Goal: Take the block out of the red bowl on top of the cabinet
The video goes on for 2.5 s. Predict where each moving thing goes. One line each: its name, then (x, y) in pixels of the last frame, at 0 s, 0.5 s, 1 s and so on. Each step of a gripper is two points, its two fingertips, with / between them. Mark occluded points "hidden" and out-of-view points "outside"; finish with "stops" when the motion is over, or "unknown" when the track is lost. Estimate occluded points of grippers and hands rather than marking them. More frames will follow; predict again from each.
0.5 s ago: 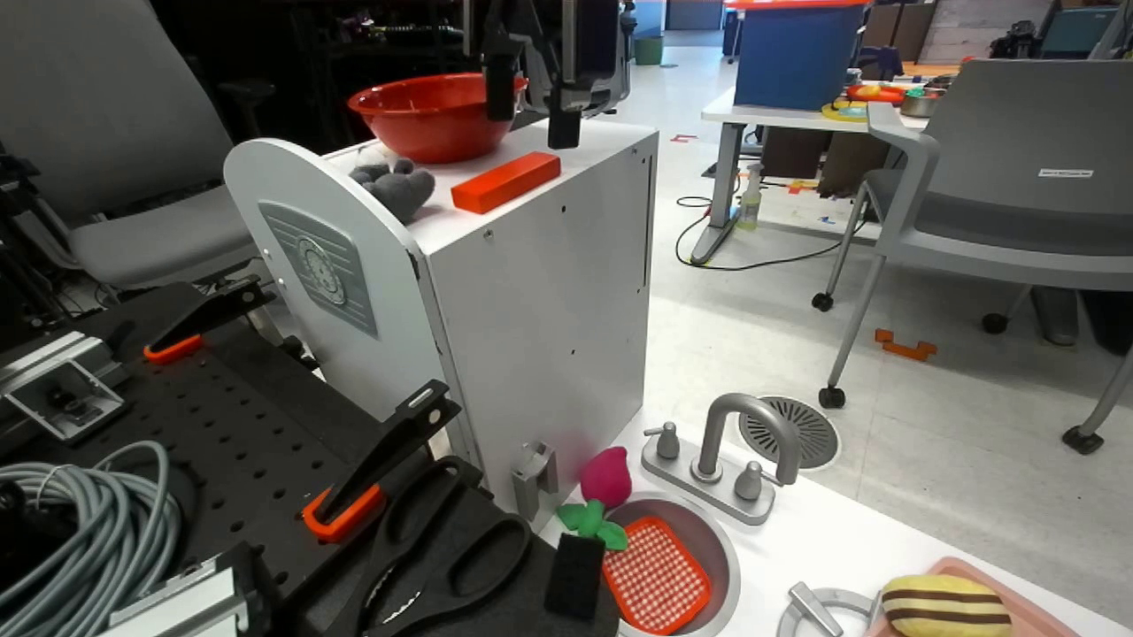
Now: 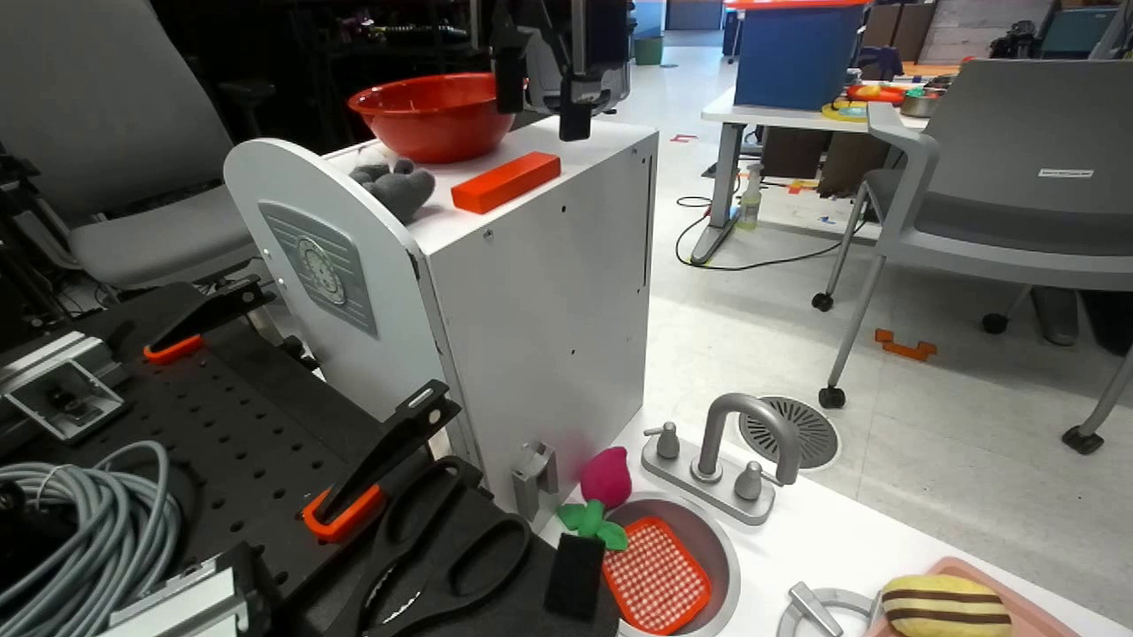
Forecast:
robot gripper: (510, 111)/(574, 138) (494, 39)/(559, 61) (466, 48)/(527, 70) stops

